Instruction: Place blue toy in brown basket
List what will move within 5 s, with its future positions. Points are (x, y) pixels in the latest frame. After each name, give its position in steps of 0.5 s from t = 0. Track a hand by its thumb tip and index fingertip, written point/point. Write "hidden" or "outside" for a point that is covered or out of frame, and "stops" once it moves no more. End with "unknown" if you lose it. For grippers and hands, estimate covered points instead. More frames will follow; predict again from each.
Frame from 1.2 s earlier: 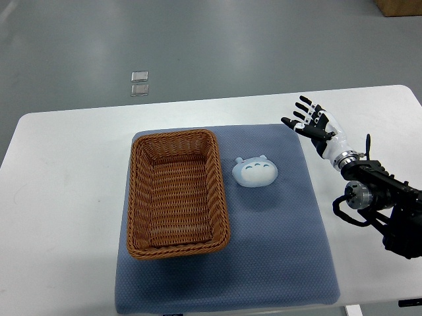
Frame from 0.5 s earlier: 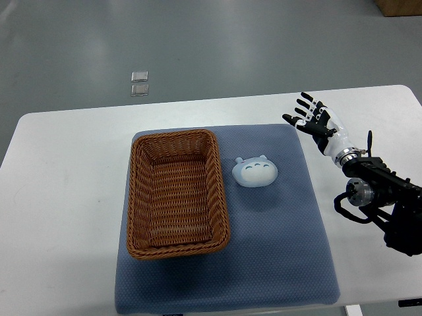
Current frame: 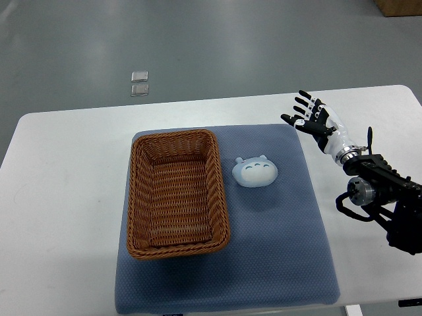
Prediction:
light blue plush toy: (255, 172) (255, 172) (255, 172) (255, 172) (255, 172) (249, 162) (235, 135) (202, 137) (166, 177) (167, 200) (173, 206)
white and black robot hand: (282, 116)/(300, 92) (267, 124)/(281, 91) (261, 148)/(257, 106) (261, 178)/(239, 138) (260, 191)/(231, 154) (251, 180)/(226, 146) (236, 149)/(217, 121) (203, 148)/(185, 127) (170, 179)/(139, 161) (186, 171)/(155, 150) (225, 131)/(218, 104)

